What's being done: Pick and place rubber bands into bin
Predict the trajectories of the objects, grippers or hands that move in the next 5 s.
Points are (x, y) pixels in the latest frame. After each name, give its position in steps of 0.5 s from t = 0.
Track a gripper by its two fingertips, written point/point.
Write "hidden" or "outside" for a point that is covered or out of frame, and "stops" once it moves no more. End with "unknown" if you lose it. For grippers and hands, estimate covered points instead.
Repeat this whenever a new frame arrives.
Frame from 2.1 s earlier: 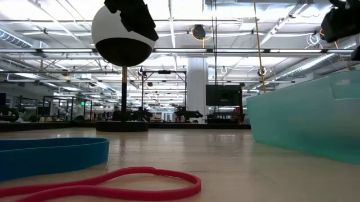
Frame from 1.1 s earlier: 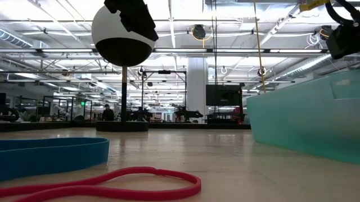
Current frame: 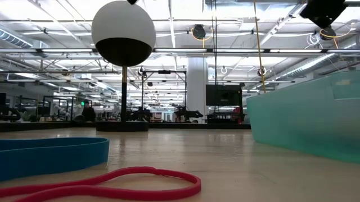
blue rubber band: (48, 157) (48, 157) (48, 157) (48, 157) (47, 157) (74, 105) (138, 39) (171, 21) (177, 24) stops
robot's left gripper: outside (132, 29)/(106, 12) (105, 131)/(66, 137) (92, 149)/(59, 156) (80, 152)/(79, 152) (137, 62)/(137, 62) outside outside outside outside outside
robot's right gripper: outside/(304, 14) (302, 6)/(293, 22) (300, 7)/(293, 23) (300, 6)/(293, 22) (300, 6)/(293, 23) outside/(290, 16) outside outside/(249, 7) outside/(201, 5) outside outside

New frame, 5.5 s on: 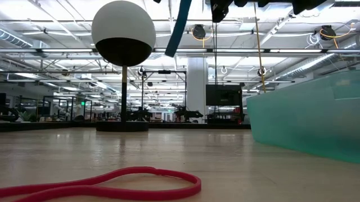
blue rubber band: (179, 24) (220, 26) (303, 17) hidden (336, 66) hidden hidden hidden hidden hidden hidden
robot's left gripper: outside (173, 16)/(171, 7) (153, 36)/(151, 28) (156, 40)/(155, 34) (157, 40)/(156, 33) (157, 40)/(156, 33) (157, 40)/(156, 33) (162, 28)/(159, 18) (171, 30)/(161, 16) (169, 97)/(148, 90) (160, 142)/(136, 148)
robot's right gripper: outside outside outside outside outside (334, 95)/(334, 95) (338, 92)/(331, 95) (334, 54)/(319, 67) (318, 42)/(304, 54) stops

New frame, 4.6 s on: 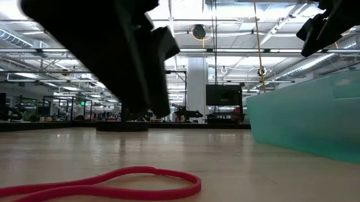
red rubber band: (104, 186) (104, 186) (104, 186) (104, 186) (104, 186) (106, 188) (135, 123) (206, 29) (209, 34) (205, 32) (202, 33)
robot's left gripper: (165, 109)/(142, 105) (157, 155)/(133, 166) (135, 180)/(106, 197) (115, 191)/(95, 201) (112, 192)/(99, 199) (113, 184)/(113, 185) (172, 22)/(172, 22) outside outside stops
robot's right gripper: (318, 42)/(304, 54) (317, 42)/(304, 53) (317, 41)/(304, 53) (318, 41)/(304, 53) (318, 41)/(304, 53) (318, 41)/(304, 53) (315, 33)/(301, 47) outside/(279, 3) (245, 0)/(238, 11) outside/(207, 10) (210, 7)/(210, 7)

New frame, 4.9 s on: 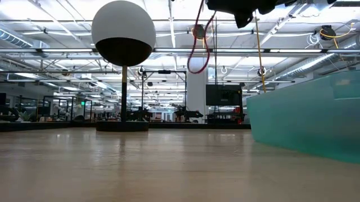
red rubber band: (201, 33) (203, 35) (205, 37) (236, 30) (282, 27) (323, 41) hidden hidden hidden hidden hidden
robot's left gripper: outside outside outside (182, 21)/(180, 10) outside outside outside (106, 10)/outside (106, 11)/outside (106, 11)/outside (110, 15)/(103, 3)
robot's right gripper: (210, 5)/(209, 7) (210, 7)/(210, 7) (210, 7)/(210, 7) outside outside (353, 8)/(353, 8) (358, 84)/(358, 84) outside outside outside/(359, 83) (301, 20)/(290, 35)

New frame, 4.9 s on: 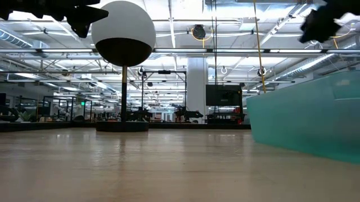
robot's left gripper: (108, 13)/(99, 0) (116, 27)/(112, 18) (104, 27)/(102, 19) (90, 22)/(87, 13) (90, 24)/(87, 15) (90, 25)/(87, 17) (94, 37)/(91, 29) (99, 56)/(96, 49) (99, 64)/(96, 58) (98, 72)/(96, 67) (98, 72)/(96, 67)
robot's right gripper: (317, 26)/(304, 42) (264, 17)/(256, 28) (273, 31)/(268, 40) (285, 28)/(279, 36) (279, 42)/(275, 48) (274, 57)/(270, 63) (273, 61)/(269, 66) (273, 61)/(269, 67) (273, 62)/(269, 68) (273, 68)/(270, 73) (273, 65)/(269, 70)

